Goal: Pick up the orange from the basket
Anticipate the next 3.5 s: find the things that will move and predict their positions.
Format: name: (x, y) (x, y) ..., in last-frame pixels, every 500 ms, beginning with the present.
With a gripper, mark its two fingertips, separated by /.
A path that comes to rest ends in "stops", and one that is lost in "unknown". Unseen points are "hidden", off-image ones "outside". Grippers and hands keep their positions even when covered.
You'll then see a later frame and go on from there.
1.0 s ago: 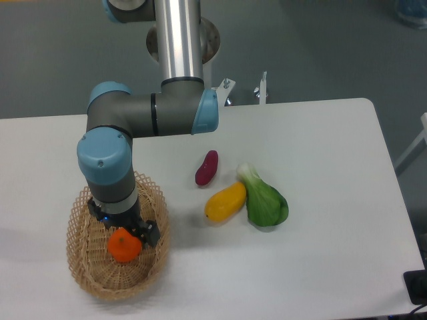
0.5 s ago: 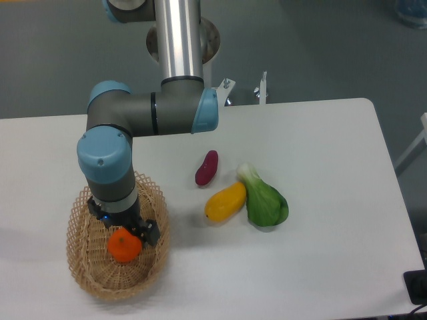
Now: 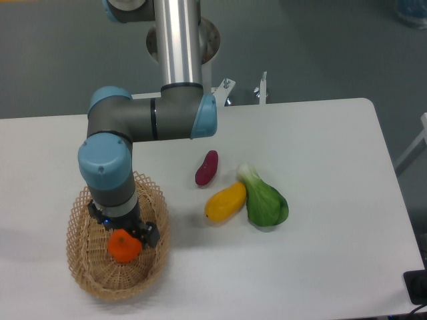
orange: (124, 245) (124, 245) (123, 246) (123, 246) (120, 246) (118, 245) (140, 241) (159, 232)
gripper: (146, 245)/(112, 227) (144, 251)/(110, 235) (138, 250)/(105, 235) (137, 249)/(104, 236) (134, 250)/(110, 240) (131, 248)/(107, 235) (153, 246)/(127, 232) (175, 235)/(148, 222)

